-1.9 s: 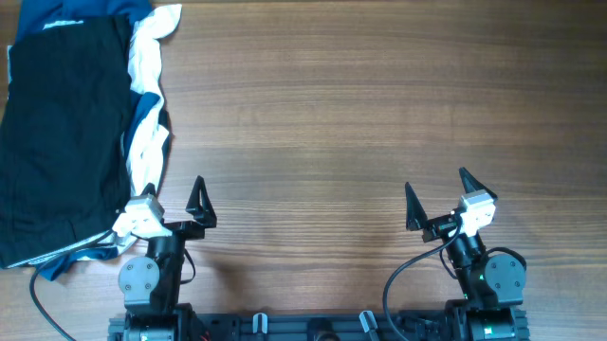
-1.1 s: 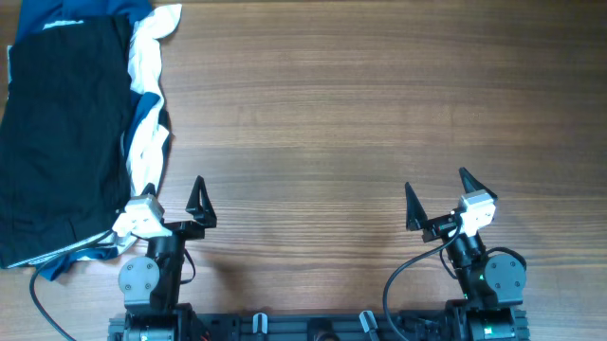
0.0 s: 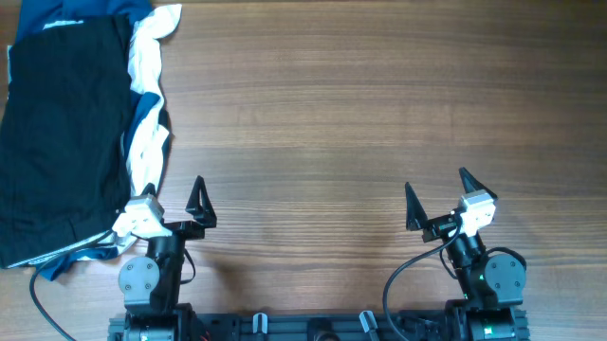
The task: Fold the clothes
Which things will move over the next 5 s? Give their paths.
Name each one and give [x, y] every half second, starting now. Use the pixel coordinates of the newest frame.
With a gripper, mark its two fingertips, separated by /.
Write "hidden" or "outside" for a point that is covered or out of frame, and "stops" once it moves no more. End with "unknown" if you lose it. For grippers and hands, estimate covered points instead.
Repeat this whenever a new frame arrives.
robot's left gripper: [154, 184]/[199, 178] [154, 184]/[199, 178] [154, 184]/[199, 178] [154, 184]/[199, 178] [154, 184]/[199, 178] [154, 184]/[199, 178] [154, 184]/[199, 178] [154, 184]/[199, 178] [154, 184]/[199, 178] [156, 177]/[202, 175] [151, 157]/[201, 155]
robot's right gripper: [409, 184]/[458, 169] [409, 184]/[458, 169] [409, 184]/[458, 169] [409, 184]/[458, 169] [409, 184]/[458, 169] [409, 184]/[458, 169] [409, 184]/[458, 169] [409, 184]/[458, 169] [409, 184]/[458, 169] [411, 182]/[462, 168] [415, 159]/[471, 138]

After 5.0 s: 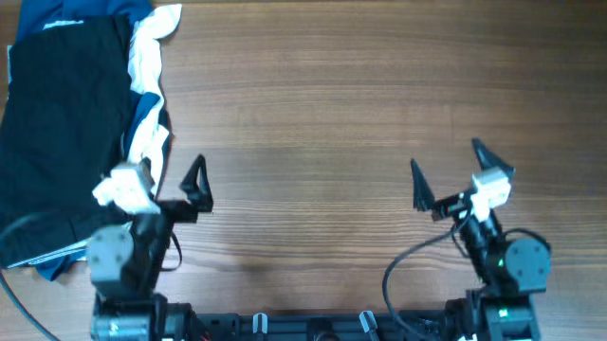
black shorts: [64, 137] [64, 137] [64, 137] [64, 137] [64, 137] [64, 135] [93, 119] [298, 125] stops
robot's left gripper: [151, 157]/[201, 155] [160, 146]/[207, 139] [112, 118]/[159, 102] outside/[23, 151] outside/[13, 191] [13, 200]/[13, 200] [190, 85]/[190, 85] [385, 118]/[407, 135] [274, 107]/[315, 109] [244, 123]/[288, 125] [240, 123]/[286, 125]
robot's right gripper: [415, 159]/[471, 138] [398, 129]/[447, 106] [383, 85]/[424, 71] [382, 89]/[422, 78] [381, 98]/[421, 87] [385, 95]/[418, 85] [428, 69]/[452, 69] [517, 77]/[540, 89] [442, 77]/[475, 79] [388, 85]/[417, 82] [396, 93]/[405, 92]

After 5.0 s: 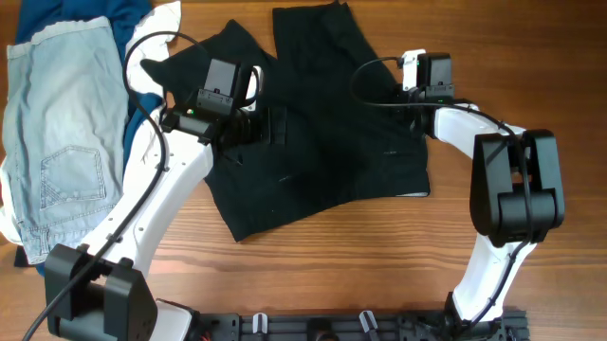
black shorts: [300, 125] [346, 125] [365, 125] [366, 125] [374, 121] [377, 119] [377, 119] [377, 119] [377, 119] [377, 119] [402, 119]
robot's left gripper: [240, 123]/[286, 125] [240, 123]/[285, 125] [238, 125]/[283, 126] [234, 126]/[280, 127] [232, 125]/[278, 126] [232, 124]/[278, 125] [233, 73]/[272, 72] [232, 47]/[267, 46] [185, 48]/[228, 42] [178, 71]/[222, 65] [199, 57]/[242, 57]
robot's right gripper: [396, 93]/[405, 92] [476, 113]/[479, 115] [403, 46]/[440, 41] [418, 57]/[447, 56] [477, 63]/[507, 68] [495, 69]/[533, 83] [410, 72]/[443, 84] [412, 69]/[445, 82] [404, 95]/[438, 110] [346, 135]/[388, 136] [383, 135]/[422, 147]

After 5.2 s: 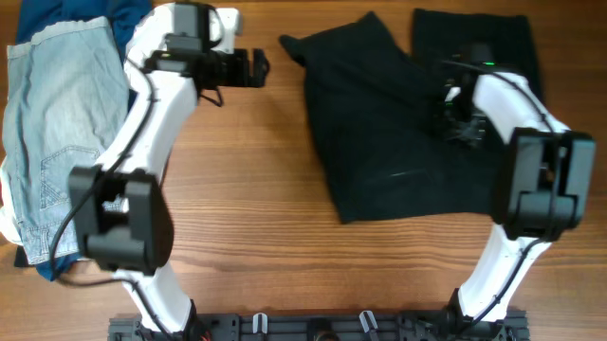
black shorts: [424, 119] [441, 120] [441, 120] [441, 120] [323, 117] [318, 118] [351, 122] [396, 127] [375, 130] [354, 134] [330, 138]
robot's left gripper: [230, 65]/[271, 67] [285, 42]/[320, 47] [299, 51]/[331, 49] [318, 61]/[318, 61] [172, 87]/[178, 84] [132, 96]/[177, 75] [138, 79]/[186, 61] [211, 75]/[252, 70] [270, 84]/[305, 97] [282, 92]/[283, 92] [202, 153]/[210, 152]
robot's right gripper: [422, 125]/[459, 143] [432, 77]/[474, 90] [431, 77]/[473, 90] [429, 77]/[471, 90] [394, 90]/[434, 100] [366, 159]/[406, 168] [448, 105]/[482, 122] [470, 47]/[510, 67] [421, 51]/[463, 64] [422, 54]/[463, 66] [397, 89]/[437, 102]

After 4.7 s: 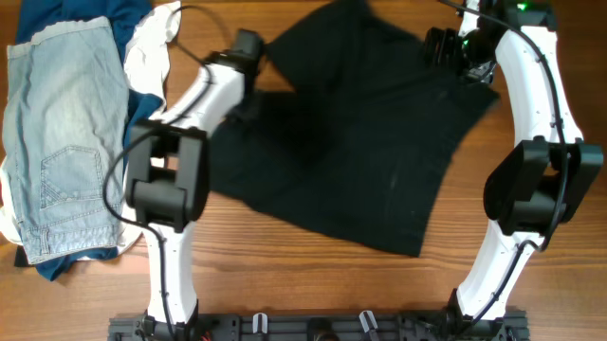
black shorts: [344, 135] [318, 141] [319, 139] [342, 128] [357, 121] stops
robot's left gripper: [239, 113]/[239, 113] [197, 162]/[223, 159] [179, 91]/[225, 86] [182, 87]/[228, 80] [200, 91]/[244, 81] [213, 140]/[259, 117] [243, 212]/[275, 178] [256, 246]/[282, 214] [257, 240]/[274, 219] [244, 239]/[268, 213] [255, 237]/[281, 213]
robot's right gripper: [418, 61]/[459, 74] [389, 102]/[427, 115] [376, 114]/[413, 127] [416, 70]/[450, 85] [428, 52]/[467, 70] [454, 98]/[499, 131] [443, 147]/[485, 178] [437, 161]/[477, 191] [437, 157]/[477, 187] stops

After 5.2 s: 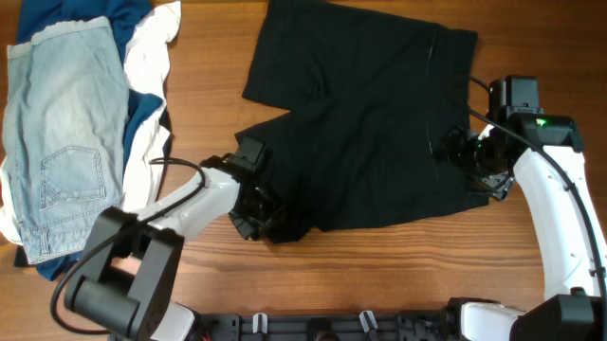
black shorts: [358, 121] [351, 121] [348, 120] [347, 118] [345, 140] [346, 132] [347, 125] [341, 121] [340, 114] [354, 112] [368, 110]
robot's left gripper: [272, 235]/[285, 225] [243, 209]/[243, 209] [241, 205]/[241, 205] [233, 211]/[233, 211] [203, 177]/[203, 177] [246, 92]/[247, 92] [247, 65]/[280, 52] [221, 95]/[260, 81] [218, 106]/[258, 93] [218, 118]/[258, 104] [195, 121]/[232, 101]
robot's right gripper: [437, 156]/[477, 183] [431, 195]/[459, 219] [424, 203]/[443, 223] [445, 213]/[445, 213] [470, 197]/[470, 197] [462, 162]/[462, 162] [455, 111]/[485, 136] [419, 153]/[448, 166] [434, 141]/[434, 141] [418, 56]/[441, 58] [351, 98]/[360, 97]

